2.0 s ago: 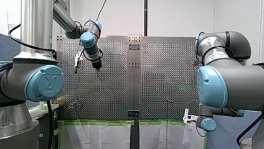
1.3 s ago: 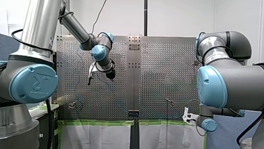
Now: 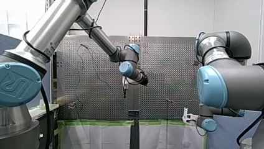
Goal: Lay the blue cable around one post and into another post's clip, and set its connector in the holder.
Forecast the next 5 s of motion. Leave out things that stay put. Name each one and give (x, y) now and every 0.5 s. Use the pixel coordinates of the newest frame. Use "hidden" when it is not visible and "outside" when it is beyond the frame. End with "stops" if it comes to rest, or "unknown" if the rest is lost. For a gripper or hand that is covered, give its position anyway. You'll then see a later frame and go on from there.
robot's left gripper: (147, 81) (140, 97) (146, 101) (148, 104) (146, 113) (147, 117) (141, 130) (146, 118) (143, 120) (145, 116) (142, 115)

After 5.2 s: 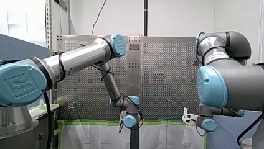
blue cable: (123, 105) (123, 105) (123, 105) (123, 105) (124, 104) (126, 103) (128, 102) (130, 101) (130, 100) stops
robot's left gripper: (140, 115) (139, 113) (140, 114) (139, 114) (143, 113) (150, 109) (154, 112) (158, 109) (162, 105) (160, 103) (157, 102)
robot's right gripper: (191, 118) (192, 118) (193, 118) (194, 118) (195, 117) (200, 113) (204, 111) (205, 109) (204, 107) (205, 101) (206, 100)

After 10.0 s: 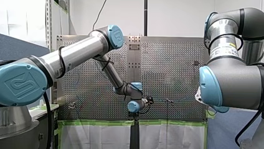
robot's left gripper: (153, 100) (152, 102) (152, 102) (152, 102) (152, 102) (153, 102) (153, 101) (152, 101) (154, 102) (159, 105) (159, 102)
robot's right gripper: (204, 96) (204, 99) (203, 100) (203, 100) (203, 103) (202, 102) (202, 100) (202, 99) (201, 100) stops

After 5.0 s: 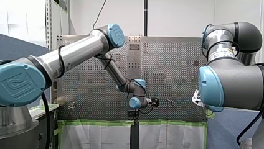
robot's left gripper: (159, 102) (166, 99) (166, 93) (164, 99) (164, 102) (164, 102) (164, 102) (163, 102) (159, 96) (156, 87) (152, 79)

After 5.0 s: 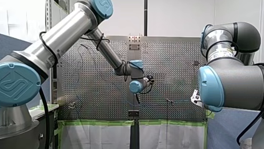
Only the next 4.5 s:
blue cable: (128, 102) (128, 102) (128, 102) (127, 102) (127, 102) (128, 102) (130, 97) (132, 90) (133, 86) (134, 83)
robot's left gripper: (152, 79) (150, 73) (145, 69) (133, 64) (126, 75) (119, 85) (115, 93) (110, 100) (106, 105) (106, 105)
robot's right gripper: (198, 101) (198, 101) (197, 101) (196, 101) (195, 101) (196, 97) (193, 89) (183, 79) (183, 73) (189, 65)

